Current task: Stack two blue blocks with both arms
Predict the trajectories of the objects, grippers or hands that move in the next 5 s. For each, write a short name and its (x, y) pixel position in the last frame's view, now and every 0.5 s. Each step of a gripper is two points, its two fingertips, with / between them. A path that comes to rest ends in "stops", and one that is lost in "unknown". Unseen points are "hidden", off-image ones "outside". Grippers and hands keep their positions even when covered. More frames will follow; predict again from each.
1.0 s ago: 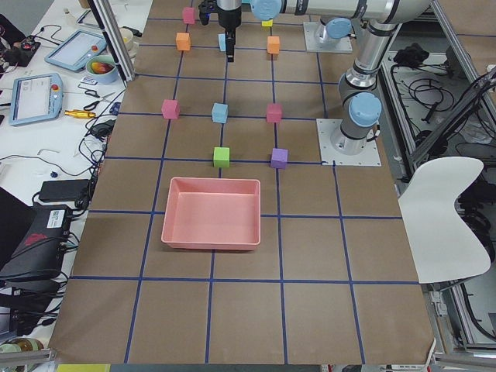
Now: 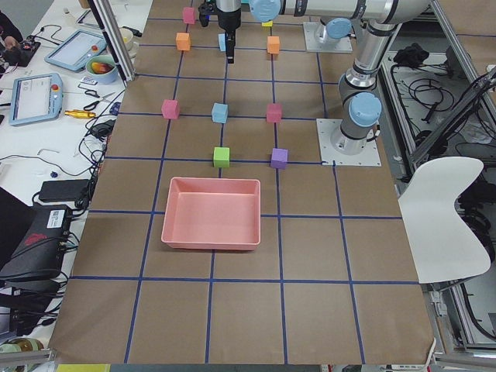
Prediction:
left gripper: (230, 64)/(230, 56) (224, 83)/(224, 75) (221, 103)/(221, 95) (220, 107)/(220, 99) (219, 112)/(220, 104) (219, 115)/(219, 107) stops
right gripper: outside outside (216, 15)/(217, 8) (219, 25)/(219, 18) (221, 36)/(222, 29) (222, 42)/(223, 36) (224, 46)/(224, 39) (233, 62)/(233, 55) (242, 78)/(242, 71) stops

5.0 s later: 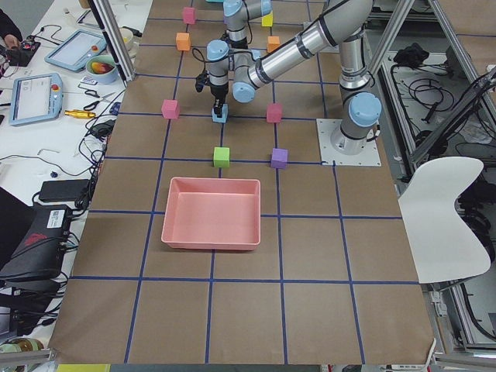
light blue block: (220, 113) (220, 107) (220, 100) (223, 92) (232, 80) (242, 67) stops
left gripper: (219, 118)/(219, 110) (219, 111)/(220, 103) (220, 104)/(220, 97) (223, 96)/(223, 88) (232, 84)/(233, 76) (242, 71)/(242, 63) (245, 70)/(245, 62) (245, 71)/(245, 63) (240, 69)/(240, 60) (232, 65)/(233, 56) (224, 60)/(225, 52)
right gripper: (243, 80)/(243, 73) (237, 69)/(237, 62) (230, 58)/(230, 51) (226, 50)/(226, 43) outside outside outside outside outside outside outside

